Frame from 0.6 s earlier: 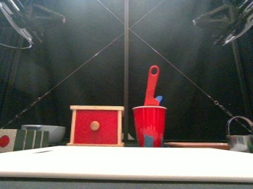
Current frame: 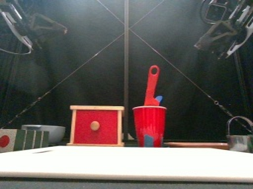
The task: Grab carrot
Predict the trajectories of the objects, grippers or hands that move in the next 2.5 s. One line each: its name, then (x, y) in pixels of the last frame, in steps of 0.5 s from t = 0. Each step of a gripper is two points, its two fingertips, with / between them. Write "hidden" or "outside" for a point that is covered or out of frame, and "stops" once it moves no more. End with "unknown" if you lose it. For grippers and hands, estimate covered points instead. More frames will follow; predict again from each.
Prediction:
robot's left gripper: (62, 31)/(62, 31) (66, 37)/(66, 37) (68, 39)/(68, 39) (67, 41)/(67, 41) (66, 44)/(66, 44) (66, 44)/(66, 44)
robot's right gripper: (209, 47)/(209, 47) outside outside outside outside outside

